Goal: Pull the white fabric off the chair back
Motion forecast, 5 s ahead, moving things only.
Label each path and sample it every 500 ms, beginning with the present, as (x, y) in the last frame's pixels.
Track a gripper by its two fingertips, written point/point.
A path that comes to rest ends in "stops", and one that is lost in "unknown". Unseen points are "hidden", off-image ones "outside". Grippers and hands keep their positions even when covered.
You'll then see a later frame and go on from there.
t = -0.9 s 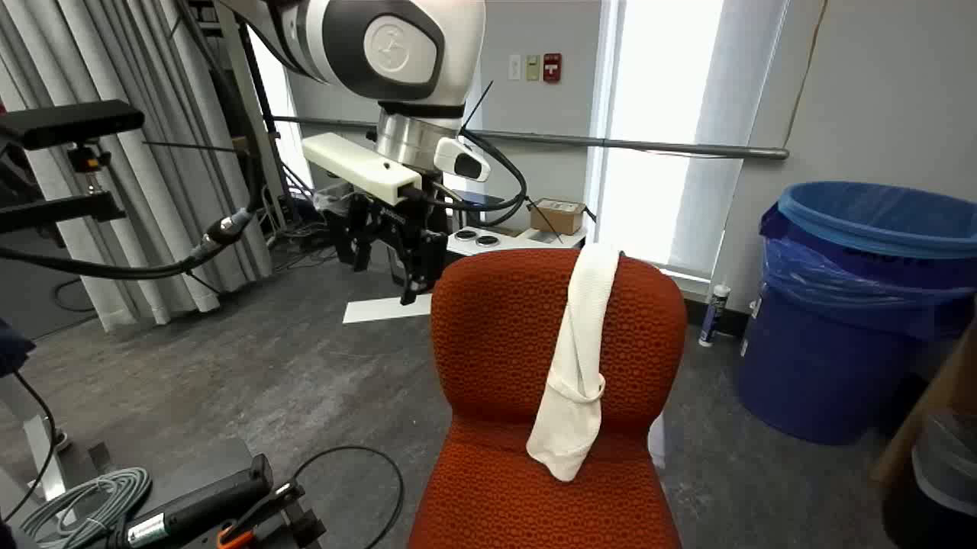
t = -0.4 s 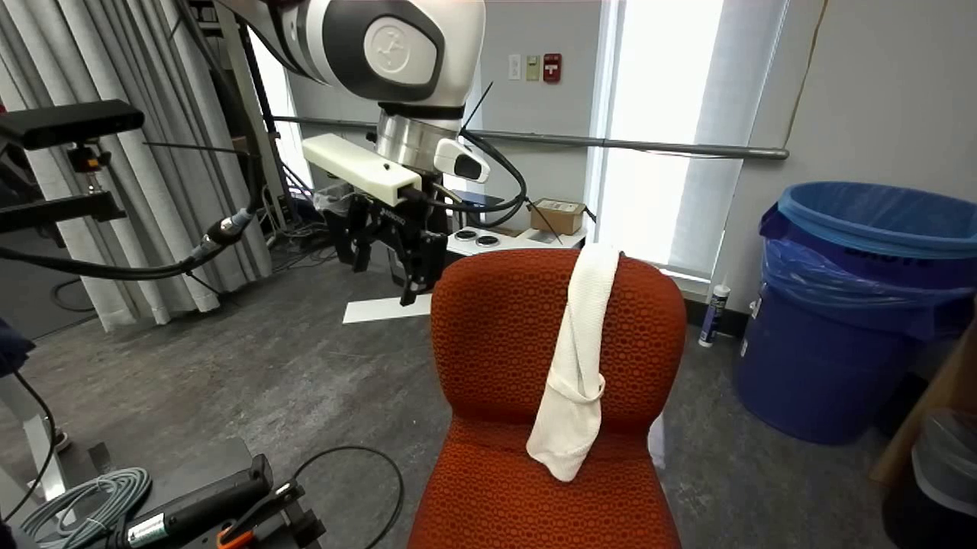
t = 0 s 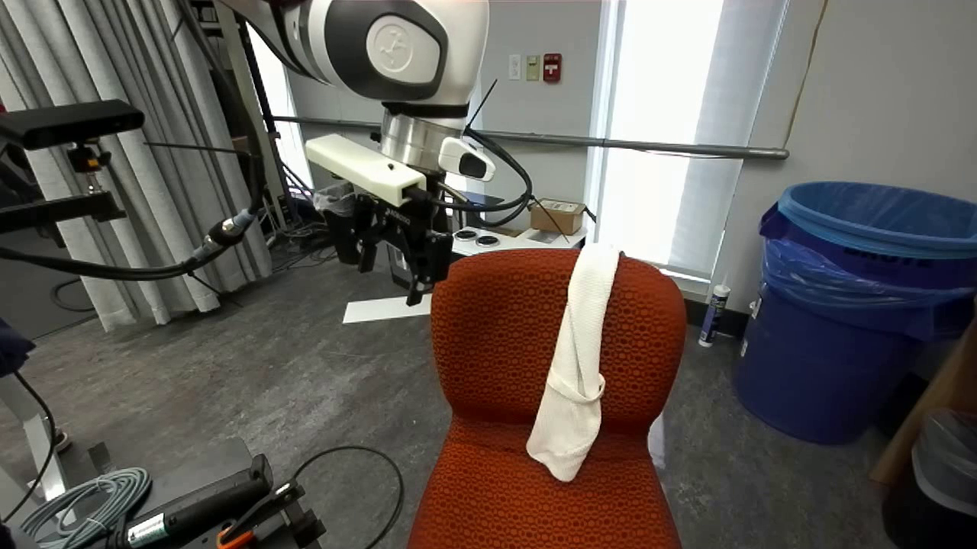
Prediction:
white fabric: (577, 366) (577, 366) (577, 366) (577, 366) (577, 366) (578, 367) (581, 370) (578, 377) (555, 383) (535, 384) (533, 384)
gripper: (414, 303)/(369, 274) (462, 295)/(418, 271) (542, 287)/(495, 272) (600, 279)/(553, 268) (608, 298)/(564, 288) (596, 298)/(562, 291) (587, 298)/(581, 296) (583, 316)/(583, 316) (520, 368)/(520, 368) (471, 434)/(471, 434) (448, 472)/(448, 472)

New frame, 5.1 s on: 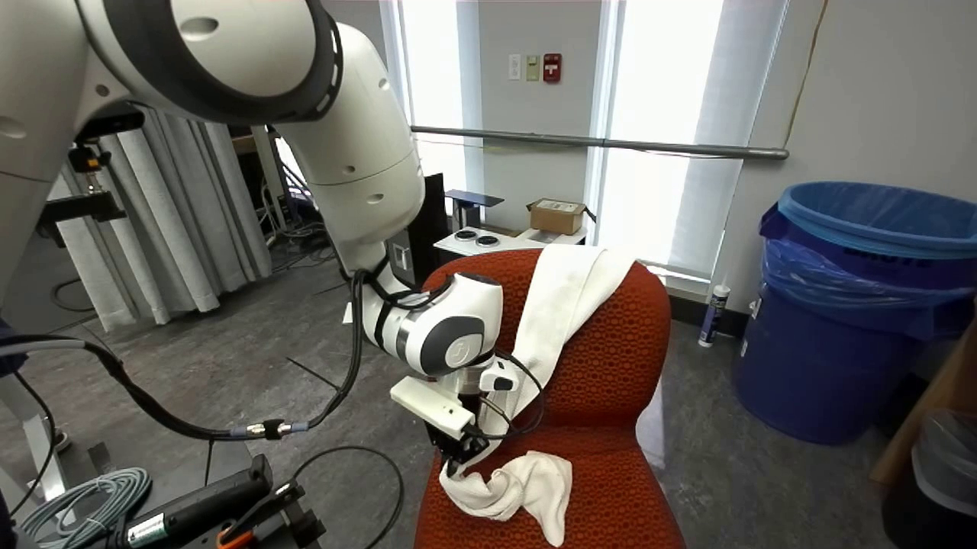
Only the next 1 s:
gripper: (449, 470)/(449, 470) (459, 459)/(458, 458) (483, 455)/(458, 438)

